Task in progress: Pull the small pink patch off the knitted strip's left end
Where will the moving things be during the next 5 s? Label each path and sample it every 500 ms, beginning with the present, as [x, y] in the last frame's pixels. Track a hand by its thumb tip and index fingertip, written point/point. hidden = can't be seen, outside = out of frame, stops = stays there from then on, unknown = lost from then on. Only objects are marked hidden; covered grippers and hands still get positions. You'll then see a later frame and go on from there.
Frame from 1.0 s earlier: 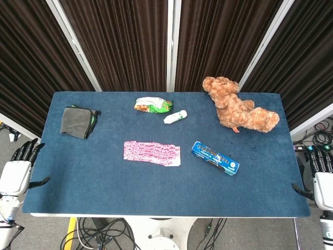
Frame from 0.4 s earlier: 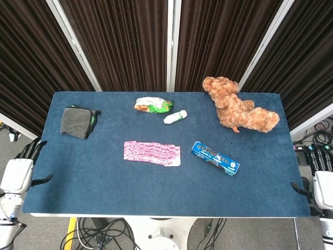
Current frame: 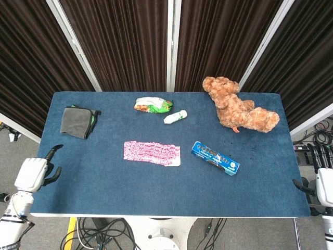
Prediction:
small pink patterned patch: [130, 151] [130, 151] [130, 151] [130, 151] [128, 151] [117, 148] [108, 146] stops
small pink patterned patch: [134, 152] [134, 152] [134, 152] [134, 152] [134, 152] [134, 152] [134, 152] [134, 152] [133, 152] [128, 154] [127, 155]
left robot hand: [60, 167]/[63, 145] [99, 164]/[108, 147] [128, 167]/[139, 154] [126, 162]/[135, 148] [124, 162]/[132, 149] [112, 161]/[121, 148] [99, 157]/[106, 143] [118, 160]/[126, 145] [127, 161]/[135, 147] [121, 165]/[129, 150] [116, 168]/[125, 153]
right robot hand: [292, 180]/[308, 144] [291, 177]/[306, 140] [295, 174]/[313, 137] [298, 174]/[317, 137] [297, 173]/[315, 136] [292, 174]/[310, 137] [290, 176]/[306, 139] [288, 177]/[304, 140] [294, 176]/[312, 139] [291, 176]/[308, 139] [290, 176]/[306, 140]

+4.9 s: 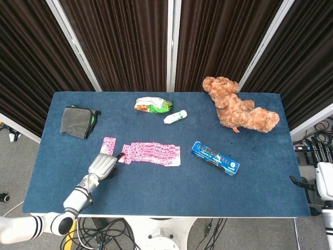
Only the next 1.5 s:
small pink patterned patch: [127, 155] [127, 155] [122, 162] [119, 167]
left robot hand: [116, 169]/[125, 154] [119, 165]/[127, 149] [113, 173]/[121, 158] [110, 178]/[118, 164]

